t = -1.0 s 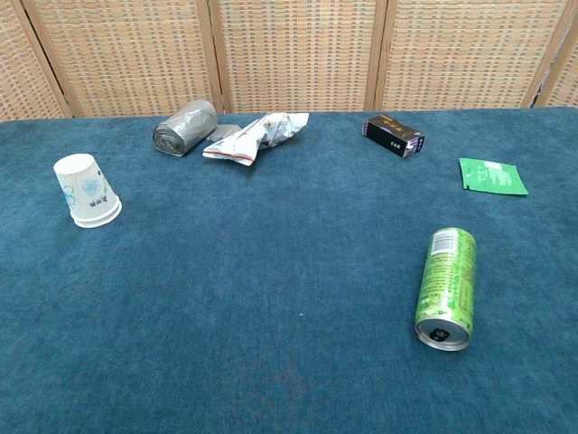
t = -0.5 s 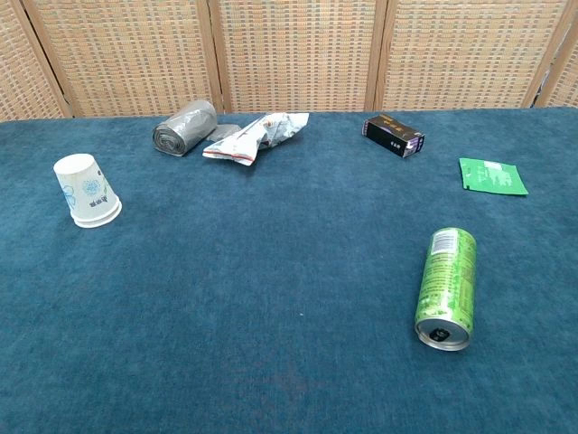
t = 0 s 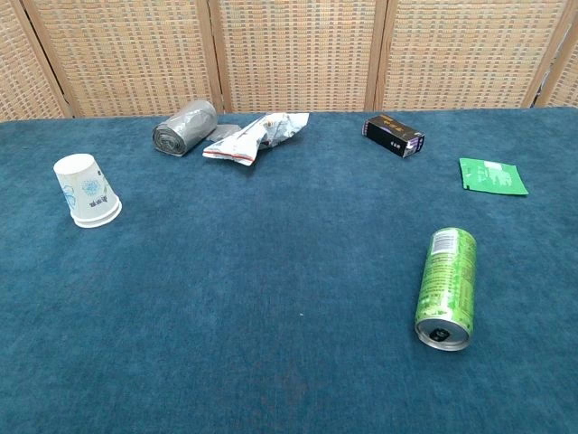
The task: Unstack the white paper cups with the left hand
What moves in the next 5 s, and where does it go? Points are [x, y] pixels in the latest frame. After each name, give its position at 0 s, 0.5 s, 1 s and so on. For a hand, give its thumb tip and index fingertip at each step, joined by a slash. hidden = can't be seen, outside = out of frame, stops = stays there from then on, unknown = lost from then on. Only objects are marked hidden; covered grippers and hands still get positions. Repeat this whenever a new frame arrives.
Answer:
white paper cup with blue flowers: [86, 188] [86, 188] [86, 188] [86, 188] [86, 188] [86, 188] [85, 188] [82, 181] [76, 151] [77, 109] [113, 150]
left robot hand: outside [21, 161]/[55, 104] [52, 182]/[77, 139] [62, 183]/[81, 146] [69, 184]/[84, 152] [71, 184]/[83, 154] [70, 181]/[80, 154] [65, 173]/[74, 146] [58, 140]/[68, 111] [55, 96]/[68, 64] [97, 139]/[106, 110]

